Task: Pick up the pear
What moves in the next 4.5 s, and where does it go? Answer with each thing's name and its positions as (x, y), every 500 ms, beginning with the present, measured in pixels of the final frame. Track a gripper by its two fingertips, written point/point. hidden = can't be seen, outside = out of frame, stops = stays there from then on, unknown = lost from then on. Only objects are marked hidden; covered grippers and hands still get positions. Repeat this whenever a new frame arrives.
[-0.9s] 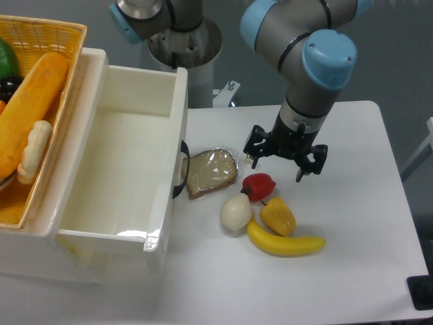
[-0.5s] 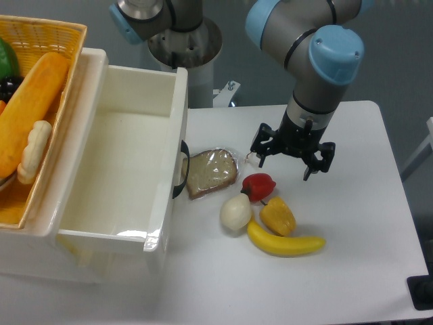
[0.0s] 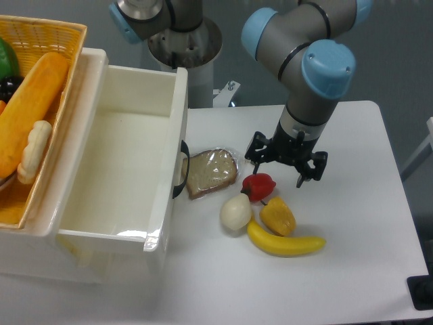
pale white pear: (236, 212) (236, 212) (236, 212) (235, 212) (234, 213) (233, 212) (233, 212) (244, 205) (257, 196) (271, 187)
gripper: (297, 184)/(257, 171) (282, 192)/(245, 179) (259, 209)/(225, 194) (255, 215)/(222, 199) (252, 217)/(220, 202) (249, 216)/(218, 200) (243, 215)/(224, 205) (248, 213)/(232, 206) (268, 205)/(252, 195) (281, 190)/(266, 180)

